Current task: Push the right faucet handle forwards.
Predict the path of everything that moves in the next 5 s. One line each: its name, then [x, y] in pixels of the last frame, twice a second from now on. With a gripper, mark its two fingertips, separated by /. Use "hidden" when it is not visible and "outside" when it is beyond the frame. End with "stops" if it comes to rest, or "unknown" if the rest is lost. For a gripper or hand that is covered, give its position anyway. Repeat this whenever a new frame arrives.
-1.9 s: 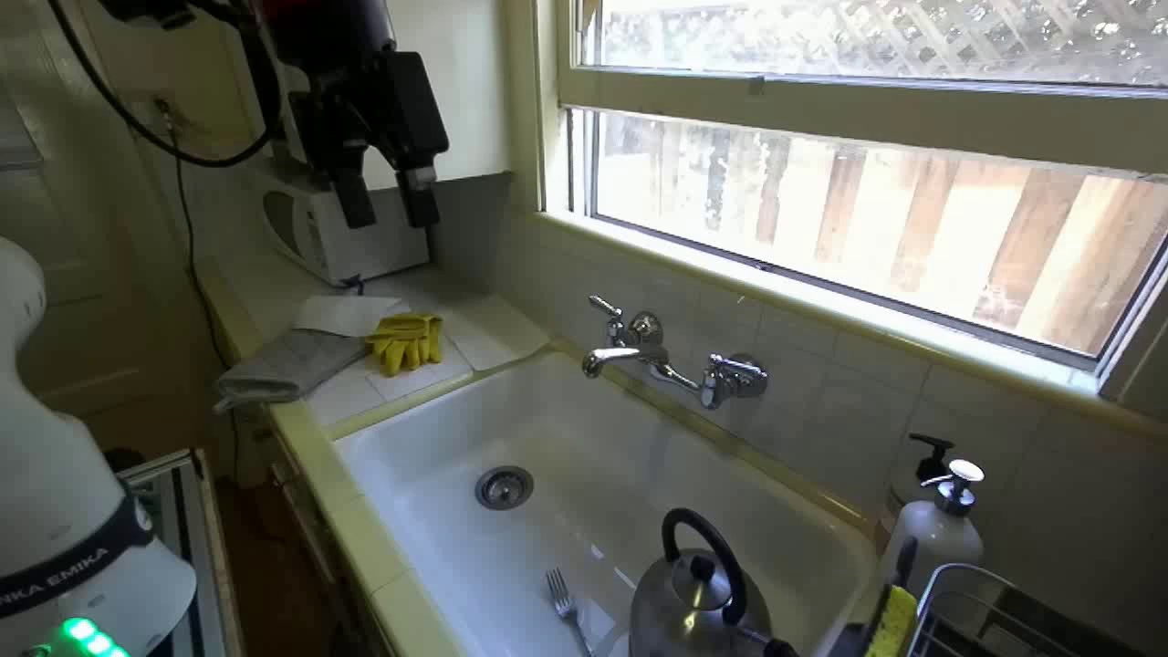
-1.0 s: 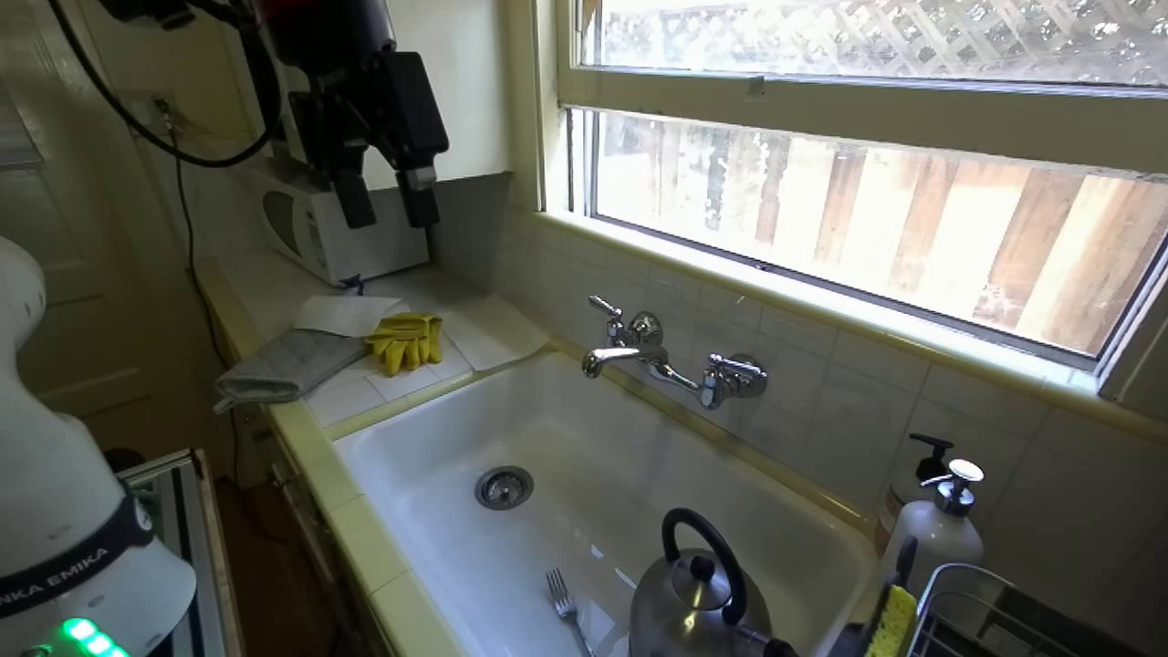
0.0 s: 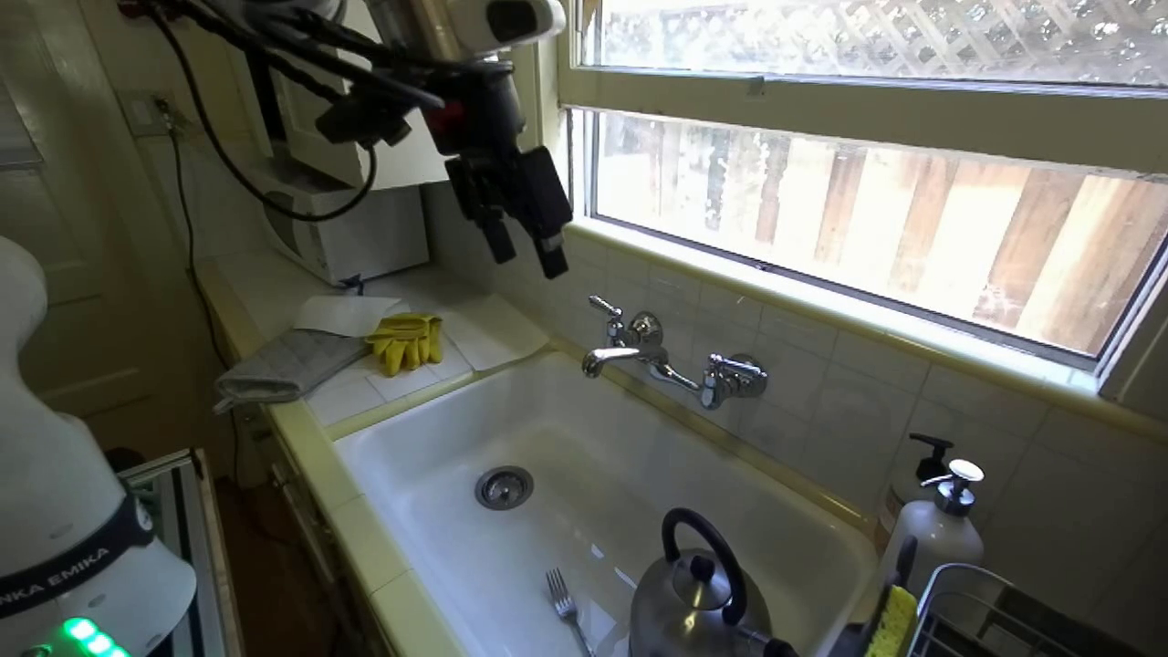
gripper: [554, 274]/[505, 262] [646, 342]/[594, 315] [656, 342]/[603, 316] [706, 333]/[650, 313] [752, 345]/[696, 325] [777, 350]/[721, 331] [794, 360]/[738, 340] [804, 372]/[748, 351] [812, 389]/[755, 368] [807, 387]/[751, 365] [804, 385]/[746, 365]

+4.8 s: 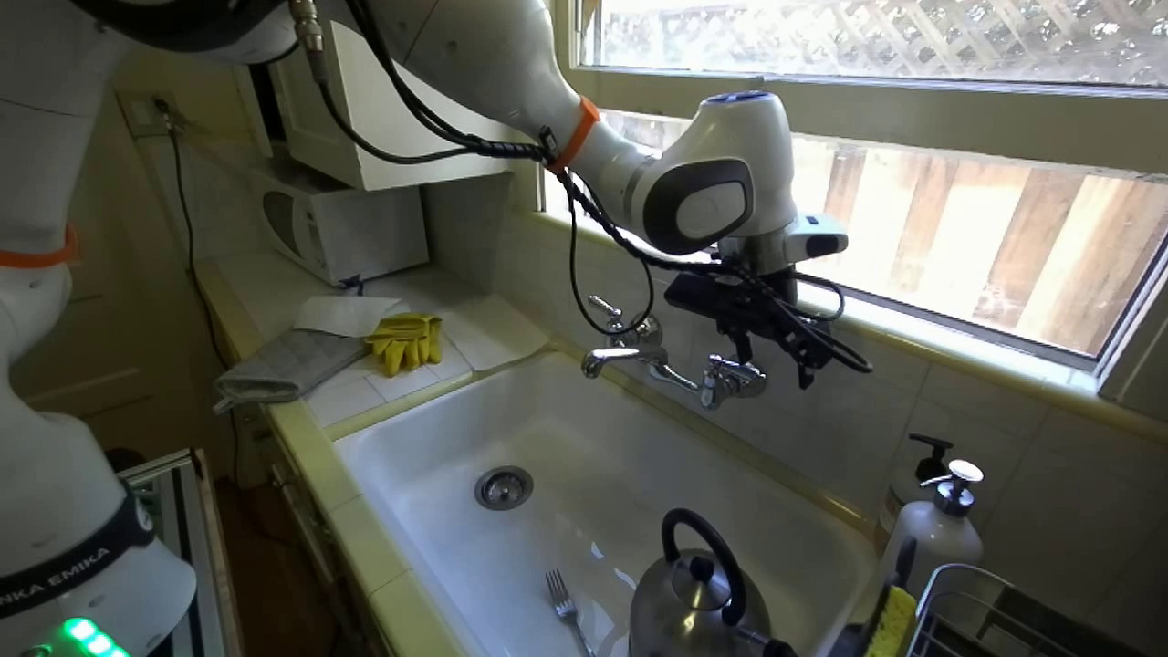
gripper: [805, 385]/[748, 364] [795, 410]/[736, 387] [803, 426]/[746, 396] [819, 392]/[762, 362] [810, 386]/[756, 358] [809, 397]/[754, 370] [810, 393]/[751, 372] [806, 396]/[745, 377] [804, 407]/[743, 386] [821, 425]/[757, 402] [817, 400]/[751, 377]

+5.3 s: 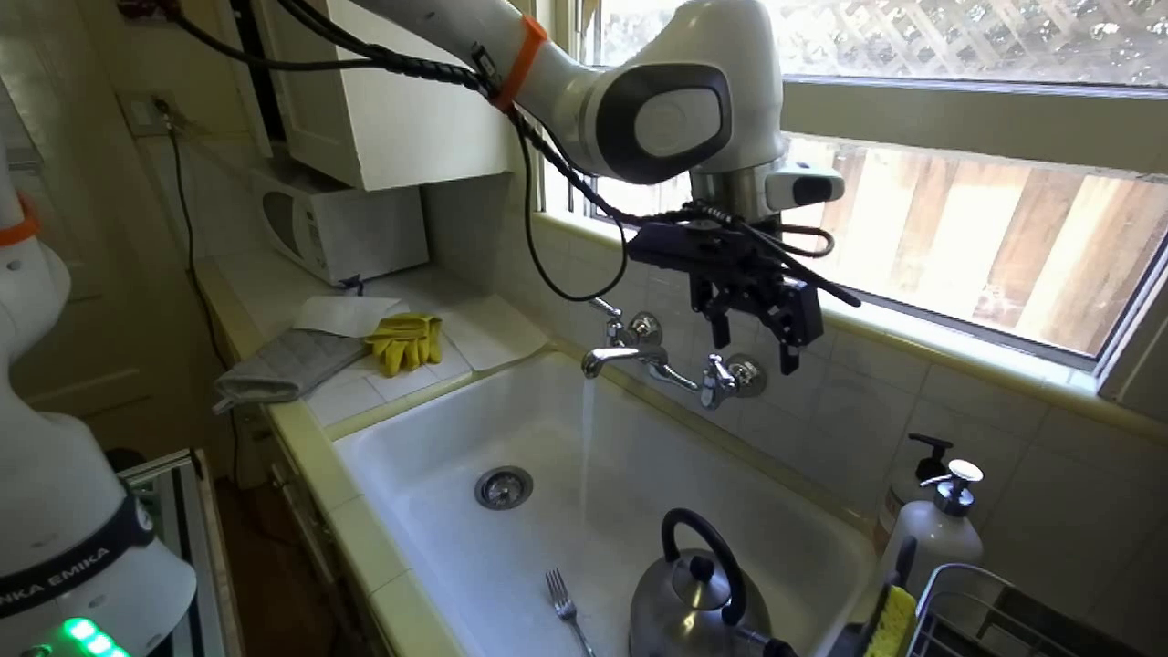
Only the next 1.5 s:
gripper: [791, 373]/[726, 351] [729, 336]/[670, 316] [671, 314]/[618, 295] [640, 299]/[590, 279]

